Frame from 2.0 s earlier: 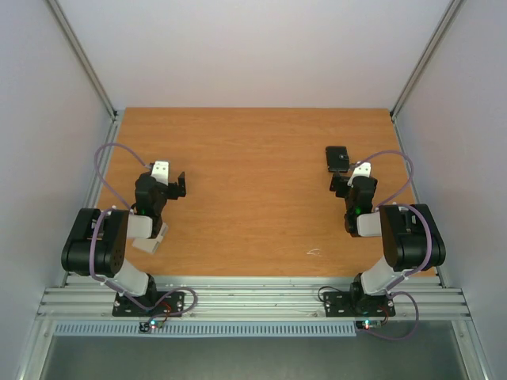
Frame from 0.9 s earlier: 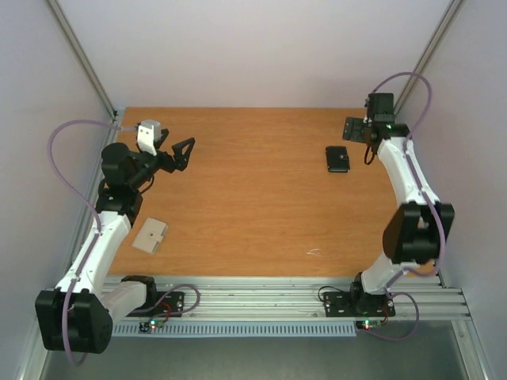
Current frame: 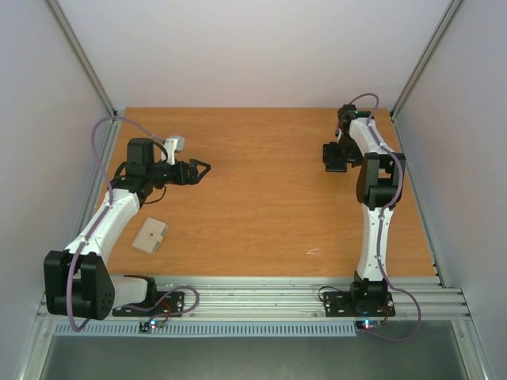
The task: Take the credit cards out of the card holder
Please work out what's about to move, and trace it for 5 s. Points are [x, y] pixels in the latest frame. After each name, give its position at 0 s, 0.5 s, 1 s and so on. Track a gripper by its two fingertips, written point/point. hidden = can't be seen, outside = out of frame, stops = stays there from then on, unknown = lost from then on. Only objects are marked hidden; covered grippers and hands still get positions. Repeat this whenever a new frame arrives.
black card holder: [336, 159] [332, 158] [332, 157] [319, 154] [237, 131] [209, 140] [217, 160] [226, 184] [228, 187] [230, 177] [227, 163]
robot's left gripper: [189, 165]/[209, 167] [191, 166]/[211, 168] [192, 166]/[213, 169] [187, 150]/[209, 152] [204, 129]/[219, 134] [204, 137]/[210, 141] [212, 149]/[213, 150] [224, 175]/[225, 179] [226, 178]/[227, 182] [223, 165]/[225, 175] [221, 161]/[222, 163]
robot's right gripper: [325, 168]/[348, 163] [318, 165]/[340, 161] [321, 168]/[342, 163] [315, 164]/[328, 159] [238, 155]/[251, 138] [212, 171]/[223, 152] [233, 183]/[245, 148] [237, 188]/[237, 168] [233, 179]/[233, 179] [242, 167]/[242, 167] [246, 154]/[251, 140]

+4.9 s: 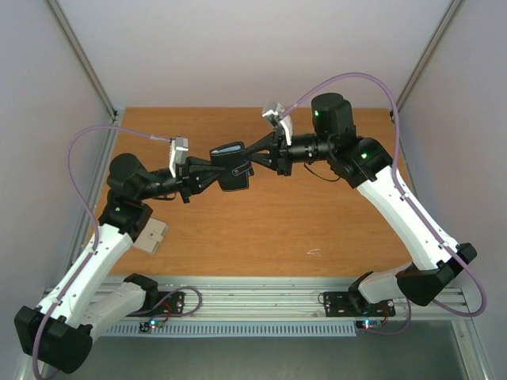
black card holder: [231, 166] [216, 153] [212, 152] [219, 153] [226, 160] [229, 168] [230, 172] [230, 173] [230, 168] [233, 151] [229, 148]
robot's left gripper: [223, 166]/[224, 168] [209, 153]/[211, 154] [209, 154]/[211, 154] [212, 155]/[213, 156] [219, 160]/[220, 162] [223, 170]/[224, 172] [224, 174]/[224, 176] [224, 173]/[224, 176] [223, 166]/[225, 173] [204, 149]/[224, 164] [205, 151]/[225, 165]
robot's right gripper: [243, 157]/[243, 156] [229, 166]/[234, 156] [218, 157]/[221, 151] [240, 137]/[240, 137] [255, 155]/[263, 138] [246, 175]/[249, 160] [252, 182]/[252, 167] [245, 182]/[245, 164] [240, 175]/[240, 174] [256, 145]/[257, 144] [247, 155]/[248, 154]

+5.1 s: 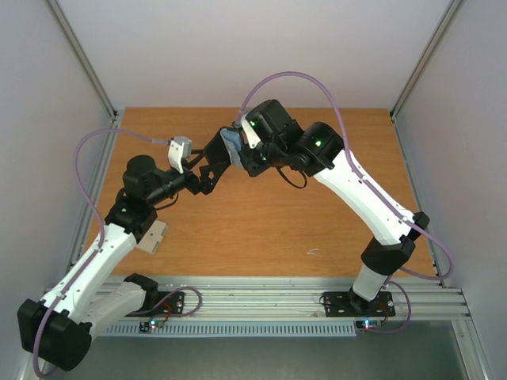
black card holder: [227, 149] [230, 151] [232, 154] [239, 148] [239, 151] [231, 154] [232, 165] [236, 168] [233, 165] [229, 160] [227, 163]
robot's left gripper: [205, 151]/[226, 165] [224, 165]/[224, 165] [227, 172]/[228, 172] [211, 154]/[223, 164] [207, 155]/[227, 168] [210, 155]/[229, 168] [207, 155]/[227, 168] [221, 161]/[228, 176] [226, 169]/[226, 169] [225, 168]/[225, 168] [225, 174]/[226, 175]
robot's right gripper: [242, 157]/[242, 157] [241, 175]/[243, 171] [236, 168]/[238, 163] [261, 148]/[262, 147] [254, 154]/[255, 152] [245, 157]/[246, 156] [249, 165]/[249, 163] [245, 172]/[246, 170] [255, 169]/[262, 148] [258, 173]/[266, 151] [260, 169]/[265, 152]

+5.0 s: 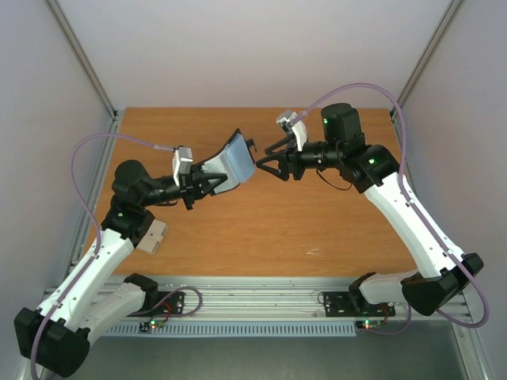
black card holder: [227, 163] [226, 166] [225, 167] [226, 165] [226, 163] [225, 161] [225, 158] [223, 161] [226, 161] [230, 159] [235, 151]
robot's left gripper: [226, 175]/[226, 175] [226, 178]/[227, 178] [227, 177]/[227, 177] [226, 171]/[226, 172] [226, 170]/[227, 171] [227, 171]/[227, 172] [226, 168]/[226, 168] [227, 169]/[227, 169] [228, 169]/[228, 170] [228, 167]/[228, 168] [226, 159]/[230, 183]
robot's right gripper: [258, 168]/[263, 151] [248, 168]/[251, 152] [244, 179]/[246, 163] [241, 184]/[241, 174] [226, 187]/[228, 176] [266, 164]/[270, 150] [254, 164]/[258, 139] [243, 177]/[239, 153] [240, 178]/[239, 163] [240, 175]/[242, 160] [248, 168]/[252, 151]

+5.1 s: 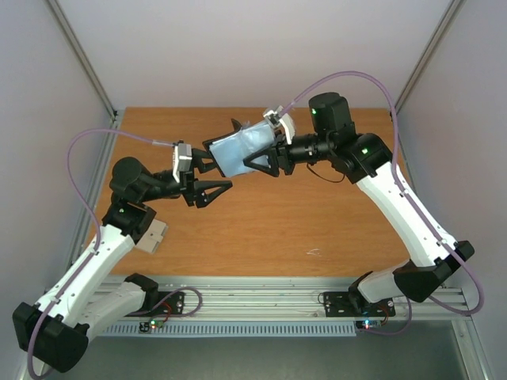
black card holder: [237, 148] [235, 157] [238, 160] [238, 166] [234, 167] [228, 162] [223, 158] [227, 152] [230, 154] stops
robot's left gripper: [227, 159]/[231, 183] [232, 169]/[233, 170] [230, 171]/[231, 172] [229, 172]/[229, 173] [228, 167]/[228, 168] [226, 161]/[226, 161] [226, 160]/[226, 161] [226, 159]/[226, 160] [227, 160]/[227, 160] [228, 165]/[229, 166] [227, 163]/[233, 178]
robot's right gripper: [246, 167]/[249, 151] [246, 176]/[248, 159] [274, 182]/[280, 143] [268, 181]/[273, 144] [269, 185]/[272, 148] [245, 186]/[252, 150] [227, 179]/[239, 144] [230, 168]/[246, 138] [238, 163]/[254, 136] [245, 156]/[246, 156] [248, 158]/[249, 157]

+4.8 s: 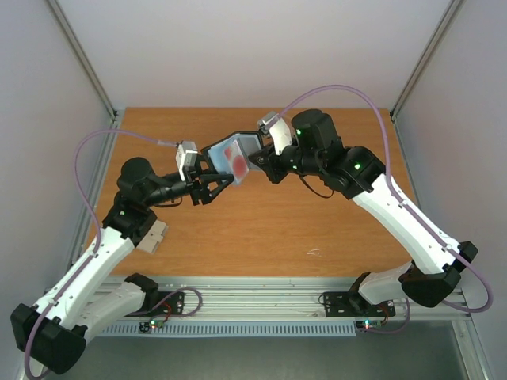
black card holder: [234, 155] [232, 157] [231, 156] [220, 155] [226, 156] [228, 159] [229, 162] [231, 162] [229, 161] [216, 161] [208, 163]
red and white credit card: [236, 161] [231, 164] [231, 164] [227, 159] [231, 165] [233, 169] [240, 169] [245, 170] [266, 164] [283, 201] [288, 215]
robot's left gripper: [225, 161]/[233, 177] [229, 169]/[230, 171] [228, 170]/[229, 171] [223, 163]/[224, 164] [228, 170]/[229, 172] [229, 173]/[230, 175] [229, 172]/[230, 177] [230, 173]/[230, 174] [228, 168]/[228, 169] [214, 166]/[215, 167] [209, 167]/[210, 167]
robot's right gripper: [249, 159]/[250, 158] [246, 161]/[247, 160] [245, 169]/[252, 152] [265, 161]/[271, 147] [244, 163]/[245, 156] [240, 167]/[240, 165] [247, 165]/[247, 165] [252, 166]/[252, 166] [274, 156]/[274, 156] [284, 196]/[284, 196] [287, 213]/[287, 213]

